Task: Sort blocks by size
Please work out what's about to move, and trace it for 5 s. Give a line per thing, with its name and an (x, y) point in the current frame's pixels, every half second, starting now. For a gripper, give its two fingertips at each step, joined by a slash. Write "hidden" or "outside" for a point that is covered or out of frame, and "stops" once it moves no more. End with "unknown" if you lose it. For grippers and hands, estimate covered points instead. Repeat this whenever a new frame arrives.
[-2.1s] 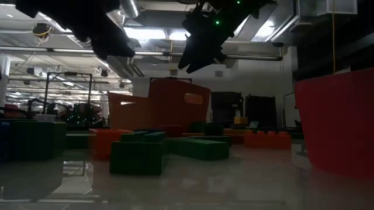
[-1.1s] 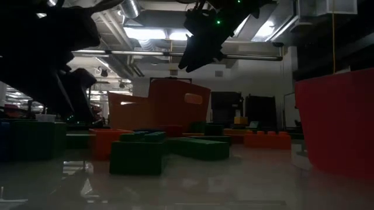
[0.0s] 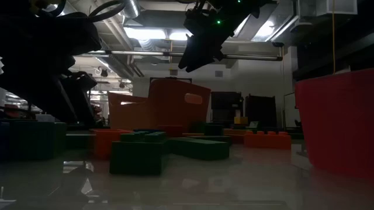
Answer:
long green block: (88, 141) (88, 141) (88, 141) (88, 141) (90, 138) (105, 112) (133, 61) hidden hidden hidden hidden
robot's left gripper: (92, 125)/(75, 123) (99, 125)/(86, 122) (99, 123)/(87, 119) (96, 138)/(83, 137) (99, 147)/(90, 148) (114, 116)/(110, 113) (147, 63)/(147, 60) (149, 83)/(152, 83) (149, 85)/(154, 85) stops
robot's right gripper: (181, 65)/(188, 69) (181, 65)/(188, 69) (181, 65)/(188, 69) (181, 65)/(188, 69) (181, 65)/(188, 69) (186, 35)/(190, 45) (197, 23)/(197, 37) (215, 16)/(211, 34) (253, 61)/(250, 72) (270, 103)/(271, 109) (264, 120)/(265, 123)

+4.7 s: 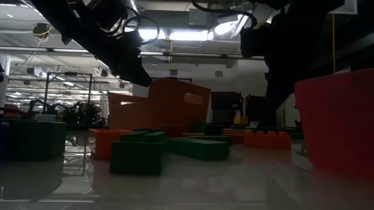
orange studded block: (267, 140) (263, 136) (259, 132) (220, 96) (181, 64) (176, 69) hidden hidden hidden hidden hidden
orange block: (110, 144) (110, 144) (110, 144) (110, 144) (110, 144) (110, 144) (110, 144) (110, 144) (110, 144) (105, 144) (119, 119)
small green block: (53, 139) (53, 139) (53, 139) (53, 139) (53, 139) (53, 139) (53, 139) (53, 139) (53, 139) (41, 139) (38, 139)
robot's left gripper: (149, 86)/(153, 86) (147, 88)/(151, 88) (148, 87)/(152, 87) (150, 77)/(153, 75) (145, 52)/(143, 46) (128, 46)/(119, 34) (131, 29)/(112, 10) (140, 69)/(107, 52) (120, 126)/(80, 121) (123, 138)/(87, 138) (115, 143)/(95, 143)
robot's right gripper: (267, 107)/(267, 113) (262, 130)/(263, 131) (261, 146)/(263, 144) (205, 83)/(207, 86) (174, 63)/(177, 64) (173, 75)/(177, 76) (171, 73)/(177, 75) (178, 55)/(183, 60) (194, 41)/(198, 48) stops

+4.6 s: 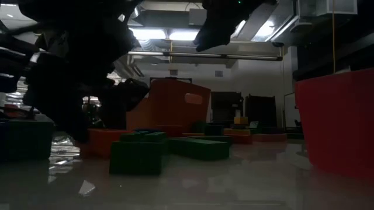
orange block: (104, 143) (122, 113) (140, 83) (155, 58) hidden hidden hidden hidden hidden hidden hidden
long yellow block: (236, 133) (236, 133) (236, 133) (236, 133) (236, 133) (236, 133) (236, 133) (236, 133) (236, 133) (231, 131) (215, 107)
robot's left gripper: (120, 141)/(87, 141) (119, 135)/(100, 134) (153, 52)/(143, 48) (159, 68)/(159, 69) (159, 85)/(160, 87) stops
robot's right gripper: (195, 40)/(198, 48) (195, 39)/(197, 47) (201, 25)/(198, 38) (230, 45)/(229, 55) (239, 93)/(242, 95) (239, 117)/(244, 119) (239, 121)/(244, 124) (238, 131)/(242, 133) (235, 135)/(239, 136) (232, 132)/(233, 132) (218, 101)/(218, 102)

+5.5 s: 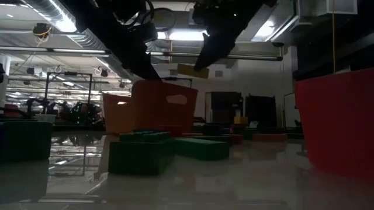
long yellow block: (193, 71) (179, 78) (174, 93) hidden hidden hidden hidden hidden hidden hidden hidden
small green block: (37, 139) (37, 139) (37, 139) (37, 139) (37, 139) (37, 139) (37, 139) (37, 138) (96, 102) hidden hidden
robot's left gripper: (160, 84)/(161, 85) (160, 77)/(162, 77) (157, 45)/(155, 39) (94, 52)/(74, 34) (69, 88)/(40, 73) (50, 128)/(11, 123) (49, 131)/(14, 127) (38, 129)/(22, 127) (105, 98)/(97, 95) (195, 1)/outside outside
robot's right gripper: (196, 67)/(197, 68) (183, 75)/(184, 75) (181, 74)/(184, 75) (180, 74)/(184, 75) (186, 60)/(189, 63) (192, 53)/(195, 56) (193, 53)/(195, 57) (196, 55)/(198, 58) (211, 46)/(212, 50) (219, 49)/(220, 52) (225, 51)/(224, 55)

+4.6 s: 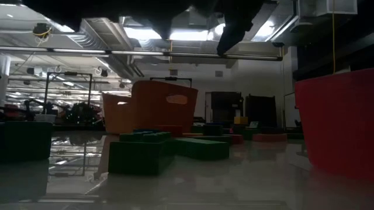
flat dark green block: (270, 132) (270, 132) (270, 132) (270, 132) (270, 132) (270, 132) (269, 128) (268, 125) (225, 91) (193, 66) hidden
robot's left gripper: outside (329, 5)/outside (345, 43)/(369, 23) (279, 53)/(284, 47) (226, 88)/(226, 87) (223, 92)/(223, 91) (223, 92)/(223, 91) (204, 61)/(203, 56) (159, 45)/(155, 38) (152, 39)/(149, 30) (101, 52)/(98, 40)
robot's right gripper: (219, 49)/(220, 52) (228, 53)/(228, 57) (263, 67)/(258, 69) (287, 102)/(278, 101) (277, 118)/(267, 115) (280, 130)/(270, 127) (282, 133)/(273, 131) (278, 124)/(273, 123) (225, 82)/(222, 81) (179, 66)/(179, 66) (172, 80)/(172, 78)

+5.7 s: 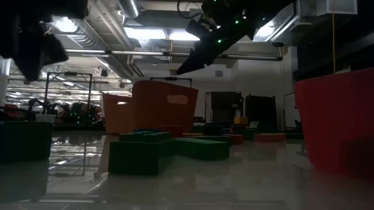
robot's left gripper: (30, 80)/(8, 61) (12, 95)/outside outside outside (40, 125)/(26, 122) (206, 27)/(203, 17) (330, 41)/(340, 31) (370, 45)/outside (231, 60)/(228, 34) (54, 86)/(47, 69) (43, 122)/(39, 112)
robot's right gripper: (179, 71)/(180, 69) (186, 68)/(188, 67) (186, 67)/(187, 67) (187, 67)/(188, 67) (214, 59)/(213, 59) (233, 53)/(229, 54) (237, 55)/(234, 57) (247, 60)/(244, 63) (251, 62)/(249, 65) stops

